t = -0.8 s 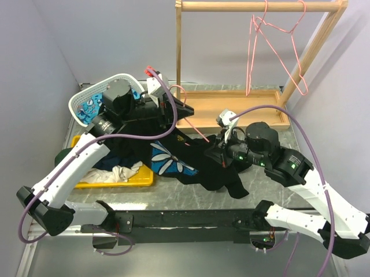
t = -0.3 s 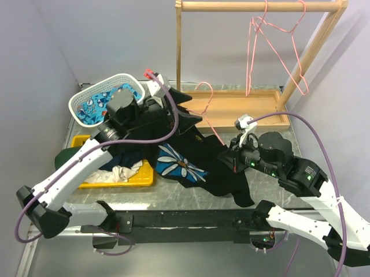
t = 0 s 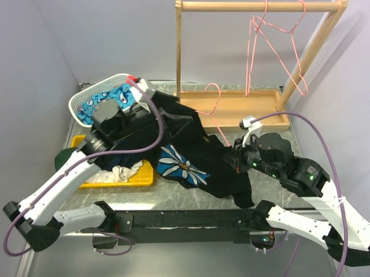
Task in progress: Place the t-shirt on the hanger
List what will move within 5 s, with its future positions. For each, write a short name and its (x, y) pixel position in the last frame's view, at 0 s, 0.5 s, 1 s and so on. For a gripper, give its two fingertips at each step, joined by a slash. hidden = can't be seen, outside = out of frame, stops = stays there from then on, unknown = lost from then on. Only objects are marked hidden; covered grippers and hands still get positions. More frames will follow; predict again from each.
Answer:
black t-shirt with daisy print: (197, 154) (232, 132) (219, 131) (210, 110) (208, 105) (206, 103) (206, 105) (206, 107) (206, 107) (206, 106) (205, 97)
pink wire hanger: (205, 125) (256, 91) (221, 76) (214, 53) (212, 45) (210, 43) (211, 46) stops
robot's left gripper: (179, 99)/(192, 118) (160, 100)/(179, 106) (164, 111)/(182, 115) (163, 112)/(180, 117) (164, 113)/(181, 117) (166, 120)/(183, 124) (167, 122)/(183, 125) (165, 130)/(182, 132) (162, 129)/(178, 131) stops
robot's right gripper: (225, 156)/(225, 156) (255, 129)/(255, 129) (224, 107)/(225, 107) (217, 82)/(217, 82) (215, 75)/(215, 75) (214, 73)/(214, 73) (207, 74)/(221, 74) (234, 134)/(251, 135) (219, 163)/(235, 166) (210, 152)/(226, 158) (208, 126)/(208, 126)

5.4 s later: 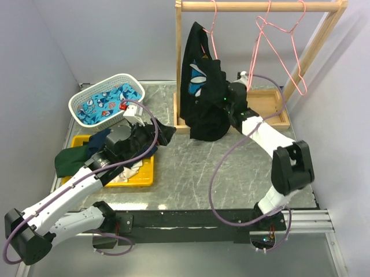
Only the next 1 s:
robot's left gripper: (158, 126)/(175, 128) (159, 126)/(177, 128) (159, 136)/(175, 137)
robot's right gripper: (210, 92)/(210, 92) (206, 94)/(206, 94) (203, 115)/(212, 121)

